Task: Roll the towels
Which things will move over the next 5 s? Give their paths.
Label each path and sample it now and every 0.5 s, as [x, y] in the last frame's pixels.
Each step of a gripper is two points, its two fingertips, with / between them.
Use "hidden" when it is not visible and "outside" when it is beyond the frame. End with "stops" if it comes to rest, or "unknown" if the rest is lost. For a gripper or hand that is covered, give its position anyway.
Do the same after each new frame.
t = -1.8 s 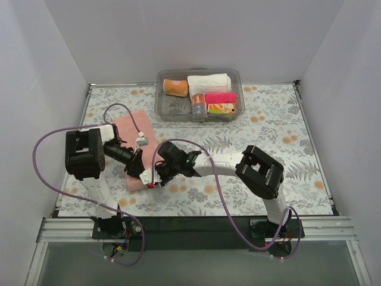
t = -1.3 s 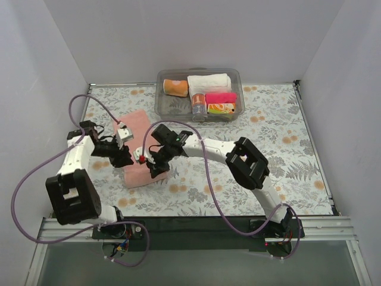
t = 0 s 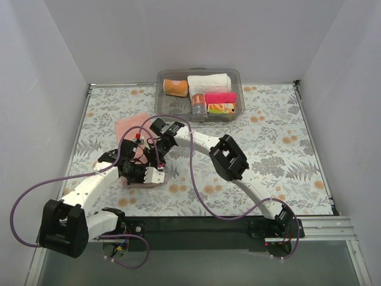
salmon pink towel: [139, 151] [139, 151] [140, 152] [143, 156] [145, 161] [144, 161] [142, 161] [137, 161] [135, 167] [149, 171] [174, 168]
robot's left gripper: [145, 179]/[144, 182] [146, 180]/[145, 183] [146, 180]/[145, 183] [148, 182]/[148, 185] [149, 189]/[149, 191] [149, 186]/[148, 187] [148, 185]/[148, 185] [141, 166]/[141, 169] [137, 155]/[139, 157] [157, 157]/[158, 159] [183, 156]/[184, 157]
robot's right gripper: [149, 178]/[149, 177] [157, 162]/[159, 158] [148, 161]/[151, 155] [156, 161]/[159, 156] [166, 158]/[170, 150] [169, 177]/[168, 162] [160, 189]/[156, 178] [154, 185]/[154, 183] [155, 189]/[154, 188] [166, 195]/[165, 193] [187, 194]/[186, 193]

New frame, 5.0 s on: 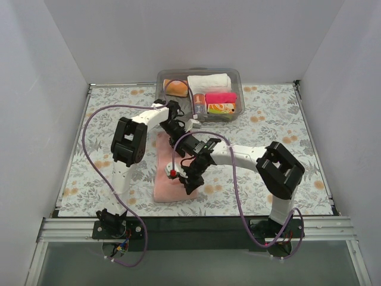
salmon pink towel: [174, 168] [175, 167] [177, 167] [179, 167] [179, 167] [179, 166] [180, 163] [178, 161] [177, 162] [176, 167] [175, 172]
robot's left gripper: [184, 155]/[184, 157] [181, 138]/[184, 144] [130, 100]/[143, 118] [166, 175]/[161, 196] [177, 189]/[172, 204] [178, 191]/[178, 193] [179, 184]/[178, 187] [179, 177]/[179, 178] [178, 172]/[178, 175] [155, 139]/[158, 149] [161, 161]/[161, 177]
robot's right gripper: [188, 194]/[187, 192] [189, 194]/[188, 192] [188, 196]/[188, 195] [189, 193]/[188, 193] [188, 192]/[188, 192] [193, 185]/[194, 183] [211, 170]/[213, 160] [193, 185]/[192, 167] [187, 179]/[187, 176] [187, 193]/[187, 191] [182, 191]/[182, 190]

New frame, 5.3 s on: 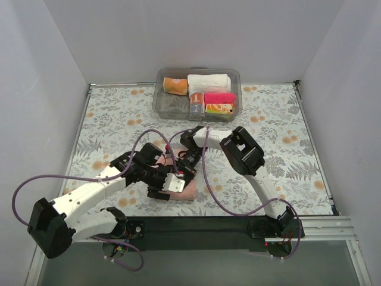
salmon pink towel: [175, 175] [174, 174] [175, 173] [176, 173] [176, 173] [176, 173] [176, 173] [175, 173] [174, 172] [168, 175] [166, 176]
robot's left gripper: [173, 179]/[168, 196] [175, 188]/[174, 192] [176, 189]/[174, 193] [177, 183]/[176, 186] [177, 182]/[176, 185] [177, 182]/[176, 185] [177, 182]/[176, 185] [177, 181]/[177, 183] [177, 179]/[176, 182] [153, 145]/[157, 157] [151, 156]/[153, 174]
robot's right gripper: [181, 191]/[182, 191] [182, 189]/[184, 189] [193, 177]/[197, 177] [208, 158]/[213, 152] [213, 157]/[220, 144] [215, 158]/[225, 137] [207, 174]/[209, 151] [192, 191]/[190, 170] [187, 185]/[186, 182] [180, 187]/[179, 185] [174, 183]/[174, 182]

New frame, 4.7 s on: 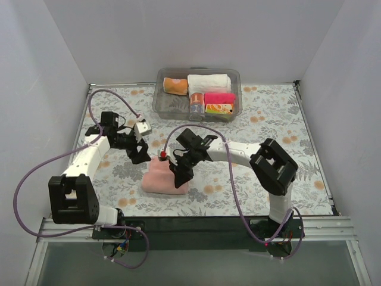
salmon pink towel: [166, 177] [166, 175] [168, 175] [173, 173] [175, 171] [175, 170] [175, 168] [173, 169] [175, 171] stops
robot's left gripper: [147, 146]/[152, 159] [159, 167]/[156, 189] [167, 175]/[164, 188] [175, 176]/[173, 182] [176, 172]/[175, 175] [176, 171]/[175, 173] [174, 162]/[172, 170] [146, 138]/[150, 152] [170, 158]/[166, 181] [180, 163]/[174, 183] [181, 166]/[178, 174]
robot's right gripper: [176, 186]/[176, 183] [175, 181]/[175, 180] [177, 180]/[177, 180] [196, 168]/[199, 162] [198, 178]/[200, 160] [188, 182]/[187, 164] [187, 172]/[187, 168] [185, 173]/[186, 170] [185, 173]/[185, 171] [184, 173]/[185, 173] [187, 172]/[188, 172]

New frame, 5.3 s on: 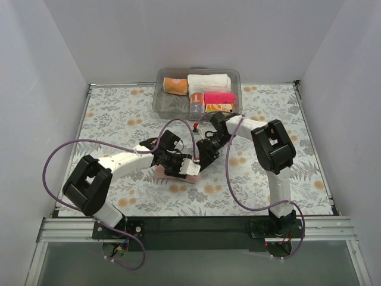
salmon pink towel: [177, 171] [178, 169] [177, 169] [177, 171] [176, 173] [181, 136] [179, 106] [178, 105] [178, 107] stops
robot's left gripper: [183, 167]/[180, 176] [183, 167]/[181, 176] [184, 166]/[182, 175] [182, 165]/[178, 181] [181, 168]/[179, 177] [186, 131]/[185, 139] [182, 93]/[182, 102] [177, 95]/[175, 103] [182, 100]/[181, 108] [181, 103]/[181, 111] [181, 108]/[180, 115]
robot's right gripper: [199, 171]/[202, 168] [208, 169]/[214, 164] [196, 173]/[201, 171] [194, 174]/[195, 174] [194, 174]/[195, 175] [220, 136]/[226, 136] [224, 139]/[230, 139] stops

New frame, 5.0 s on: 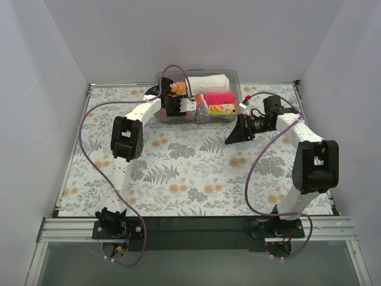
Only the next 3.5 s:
robot's left gripper: [181, 108]/[180, 116] [181, 106]/[180, 118] [183, 104]/[182, 121] [185, 104]/[185, 121] [187, 97]/[186, 116] [182, 84]/[188, 104] [147, 103]/[162, 114] unknown
robot's right gripper: [225, 142]/[231, 141] [225, 142]/[231, 141] [225, 142]/[231, 141] [225, 142]/[231, 141] [225, 142]/[231, 141] [230, 137]/[239, 134] [255, 132]/[270, 130] unknown

